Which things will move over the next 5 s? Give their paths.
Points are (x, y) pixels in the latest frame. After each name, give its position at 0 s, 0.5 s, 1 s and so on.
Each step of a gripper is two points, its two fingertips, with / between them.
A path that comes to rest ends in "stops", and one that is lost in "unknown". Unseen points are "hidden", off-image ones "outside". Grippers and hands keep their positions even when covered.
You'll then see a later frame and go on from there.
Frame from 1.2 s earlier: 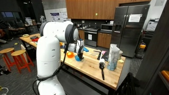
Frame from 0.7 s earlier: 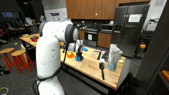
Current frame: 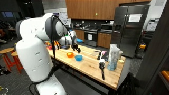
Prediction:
gripper: (75, 51)/(79, 53) (74, 50)/(79, 52) (73, 54)/(78, 56) (73, 54)/(78, 57) (75, 53)/(79, 56) (75, 52)/(80, 55) (75, 52)/(80, 54) (75, 52)/(80, 55) (75, 52)/(80, 55) (75, 52)/(80, 55) (73, 52)/(78, 54)

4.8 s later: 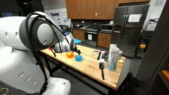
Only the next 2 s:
gripper: (74, 52)/(79, 54) (72, 52)/(77, 54) (69, 54)/(74, 57) (56, 60)/(61, 63) (55, 60)/(60, 63)

